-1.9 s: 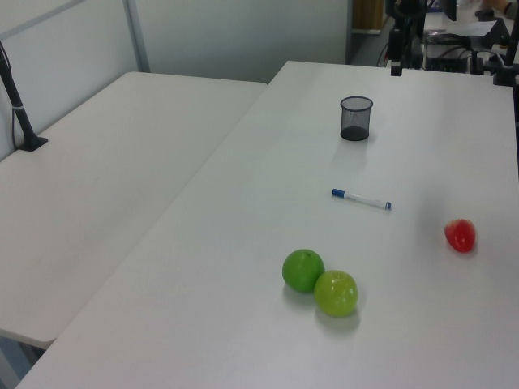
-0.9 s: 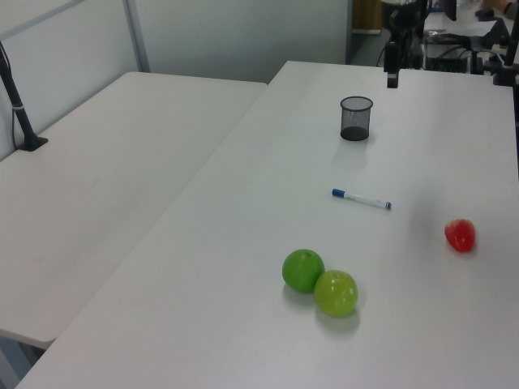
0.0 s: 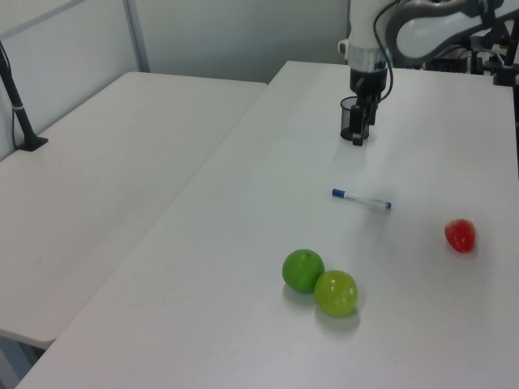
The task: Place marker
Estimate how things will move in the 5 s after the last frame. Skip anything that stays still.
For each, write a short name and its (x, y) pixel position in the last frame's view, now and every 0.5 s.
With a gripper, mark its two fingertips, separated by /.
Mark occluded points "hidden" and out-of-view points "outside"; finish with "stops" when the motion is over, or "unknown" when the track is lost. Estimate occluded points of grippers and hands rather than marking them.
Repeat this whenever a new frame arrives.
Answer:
white marker with blue cap: (362, 199) (362, 199) (362, 199) (362, 199) (362, 198) (362, 197) (361, 185) (368, 144) (373, 114) (385, 95) (385, 80)
gripper: (369, 125)/(358, 144) (363, 152)/(353, 172) (360, 171)/(350, 191) (356, 182)/(348, 199) (353, 191)/(349, 200) (352, 194)/(350, 198) (349, 186)/(347, 189) (354, 150)/(352, 154) (361, 110)/(359, 114) (372, 96)/(369, 100) (381, 76)/(379, 78)

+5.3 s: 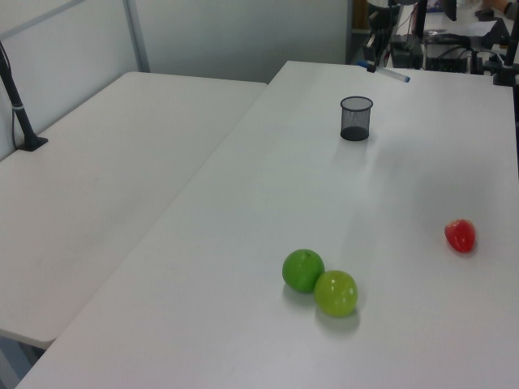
white marker with blue cap: (384, 71) (363, 69) (352, 76) (346, 87) (344, 96) (348, 105) (351, 112) stops
gripper: (373, 69)/(371, 72) (352, 62)/(350, 65) (344, 70)/(341, 73) (337, 81)/(334, 84) (337, 90)/(335, 92) (338, 90)/(335, 94) (342, 86)/(332, 96) (344, 80)/(329, 95) (331, 83)/(318, 99) (341, 86)/(331, 103) (379, 71)/(372, 89)

